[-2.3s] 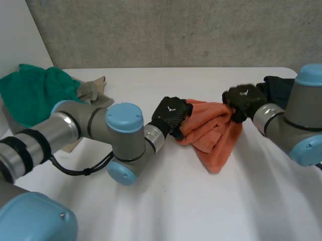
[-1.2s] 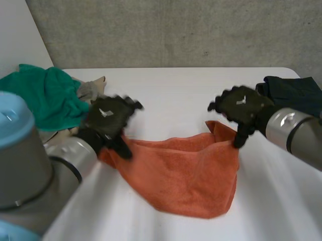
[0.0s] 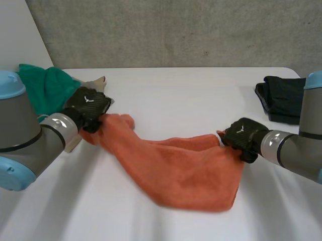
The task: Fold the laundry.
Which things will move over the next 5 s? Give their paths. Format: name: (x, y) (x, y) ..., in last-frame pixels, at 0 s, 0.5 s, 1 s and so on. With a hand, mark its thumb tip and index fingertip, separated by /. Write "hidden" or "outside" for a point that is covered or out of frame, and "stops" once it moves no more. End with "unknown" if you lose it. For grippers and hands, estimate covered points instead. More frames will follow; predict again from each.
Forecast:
orange towel: (176, 166) (171, 40) (175, 104) (172, 107) (157, 101) (146, 98) (148, 99) (150, 100) (154, 105) (163, 121) (172, 137)
left robot hand: (97, 129)/(108, 109) (65, 18)/(71, 12) (87, 116)/(92, 99) (74, 100)/(79, 82) (73, 66)/(77, 47) (72, 46)/(75, 28) (62, 62)/(65, 45) (52, 79)/(55, 63) (47, 99)/(52, 83) (58, 128)/(65, 111) (68, 157)/(79, 138)
right robot hand: (243, 158)/(224, 142) (280, 27)/(275, 16) (254, 123)/(249, 112) (248, 135)/(245, 114) (235, 149)/(229, 121) (233, 150)/(226, 121) (266, 116)/(259, 92) (298, 81)/(292, 63) (320, 67)/(313, 53) (314, 106)/(302, 90) (308, 144)/(291, 127)

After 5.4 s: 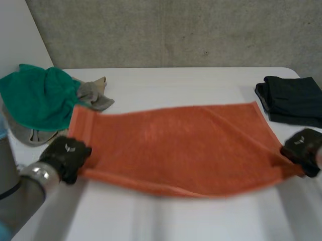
orange towel: (179, 148) (173, 146) (169, 140) (169, 139) (169, 138) (169, 136) (169, 136) (190, 139) (210, 141) (196, 140) (177, 144)
left robot hand: (75, 178)/(89, 158) (75, 155)/(85, 134) (81, 140)/(88, 110) (81, 136)/(90, 96) (88, 130)/(96, 95) (85, 122)/(90, 88) (87, 126)/(94, 83) (91, 132)/(100, 85) (87, 134)/(95, 85) (85, 132)/(93, 82) (125, 132)/(138, 84)
right robot hand: (304, 172)/(283, 153) (276, 134)/(262, 117) (252, 113)/(242, 92) (255, 111)/(241, 78) (242, 113)/(228, 77) (238, 103)/(227, 66) (260, 126)/(249, 95) outside outside (188, 127)/(166, 105) (186, 158)/(166, 119)

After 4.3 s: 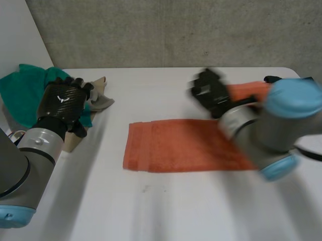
orange towel: (209, 138) (177, 144) (177, 144) (177, 146) (175, 152) (175, 155) (175, 155) (175, 156) (170, 156) (167, 151) (188, 104)
left robot hand: (84, 135)/(92, 85) (87, 127)/(95, 77) (141, 138)/(153, 96) (132, 144)/(138, 106) (119, 146)/(125, 100) (119, 145)/(126, 96) (148, 172)/(154, 127) (156, 148)/(173, 100) (170, 150)/(198, 98) (174, 148)/(203, 97) (166, 130)/(196, 80)
right robot hand: (214, 108)/(194, 90) (148, 156)/(123, 128) (212, 162)/(196, 121) (210, 171)/(194, 140) (177, 184)/(154, 158) (173, 193)/(136, 156) (200, 173)/(179, 135) (205, 171)/(181, 129) (195, 186)/(175, 148) (190, 175)/(174, 150) (208, 114)/(196, 92)

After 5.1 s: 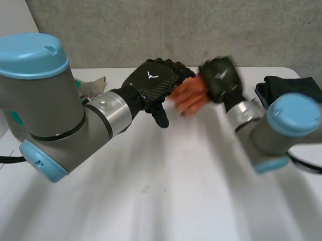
orange towel: (194, 93) (294, 78) (300, 88) stops
green towel: (44, 98) (44, 98) (44, 98) (44, 98) (49, 96) (163, 124) (194, 153) (190, 164) (192, 141) (193, 130) (192, 135)
left robot hand: (165, 126)/(194, 75) (165, 127)/(193, 77) (164, 128)/(193, 77) (89, 69)/(96, 12) (57, 91)/(62, 65) (144, 111)/(152, 89) (165, 139)/(175, 90) (147, 167)/(157, 134) (151, 139)/(161, 113) (156, 132)/(166, 105) (157, 147)/(167, 118)
right robot hand: (213, 99)/(201, 78) (318, 86)/(310, 68) outside outside (249, 138)/(228, 96) (257, 129)/(241, 83) (256, 141)/(242, 94) (224, 173)/(214, 145) (232, 121)/(224, 102) (236, 102)/(228, 85) (233, 121)/(222, 99)

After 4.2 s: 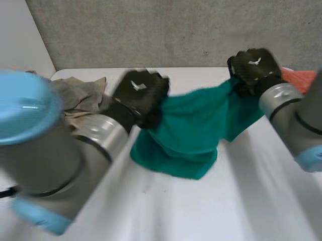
green towel: (194, 128) (193, 132) (192, 136) (192, 136) (196, 120) (196, 116) (189, 131) (184, 142) (188, 138) (226, 120) (226, 151)
left robot hand: (155, 123)/(165, 98) (156, 138)/(166, 110) (157, 153)/(168, 123) (152, 159)/(163, 128) (124, 129)/(133, 105) (110, 121)/(117, 100) (115, 148)/(121, 124) (120, 166)/(125, 141) (115, 140)/(118, 122) (66, 85)/(68, 74) (138, 167)/(151, 136)
right robot hand: (238, 91)/(231, 76) (235, 110)/(225, 90) (231, 128)/(219, 104) (235, 136)/(221, 110) (267, 101)/(253, 82) (279, 89)/(266, 74) (261, 111)/(250, 95) (246, 129)/(236, 112) (256, 123)/(245, 107) (314, 64)/(301, 45) (286, 127)/(273, 109)

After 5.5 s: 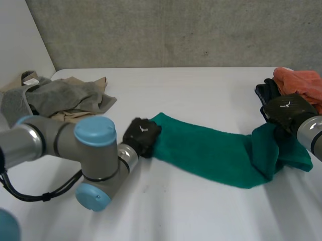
green towel: (224, 152) (209, 147) (194, 142) (179, 137) (181, 135) (184, 133) (183, 132) (179, 126) (175, 120) (183, 126) (186, 71)
left robot hand: (149, 156)/(158, 136) (131, 152)/(138, 133) (113, 148)/(118, 131) (95, 145)/(97, 128) (101, 142)/(106, 118) (104, 145)/(113, 116) (97, 161)/(108, 139) (85, 137)/(94, 119) (73, 114)/(80, 98) (81, 102)/(86, 87) (80, 66)/(83, 52)
right robot hand: (278, 136)/(266, 119) (275, 137)/(262, 120) (273, 139)/(259, 121) (271, 140)/(255, 122) (265, 143)/(250, 123) (260, 145)/(246, 124) (262, 145)/(248, 124) (272, 137)/(258, 118) (283, 130)/(268, 112) (287, 124)/(270, 109) (286, 78)/(273, 60)

